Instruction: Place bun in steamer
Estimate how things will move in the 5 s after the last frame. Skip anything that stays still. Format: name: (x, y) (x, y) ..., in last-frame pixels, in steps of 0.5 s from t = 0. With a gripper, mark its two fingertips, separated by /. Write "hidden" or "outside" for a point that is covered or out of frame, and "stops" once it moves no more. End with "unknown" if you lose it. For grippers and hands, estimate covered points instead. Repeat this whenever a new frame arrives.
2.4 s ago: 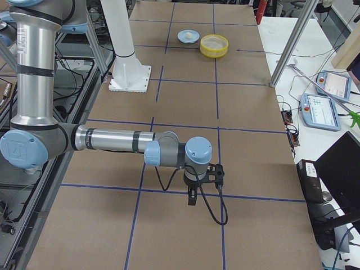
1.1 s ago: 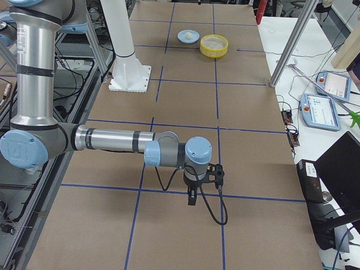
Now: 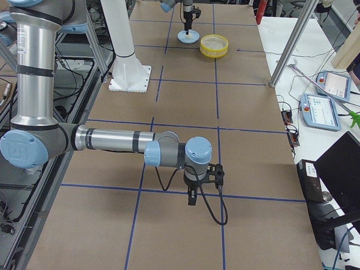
white bun: (188, 35) (188, 35) (188, 35) (189, 35) (189, 34) (193, 34) (206, 33) (211, 35) (211, 40) (211, 44) (211, 44)
right gripper: (187, 34)/(189, 31) (187, 36)/(189, 33) (187, 38)/(189, 34) (188, 38)/(189, 34) (189, 36)/(189, 33) (193, 35)/(193, 32) (207, 35)/(206, 32) (212, 37)/(212, 34) (212, 43)/(212, 39) (212, 47)/(212, 44) (212, 47)/(212, 44)

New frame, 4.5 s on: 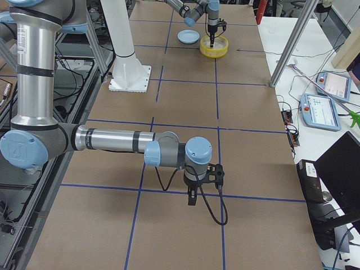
right gripper: (211, 47)/(212, 44) (212, 47)/(212, 44) (212, 42)/(212, 38) (209, 27)/(209, 24) (207, 12)/(206, 9) outside outside outside outside outside outside

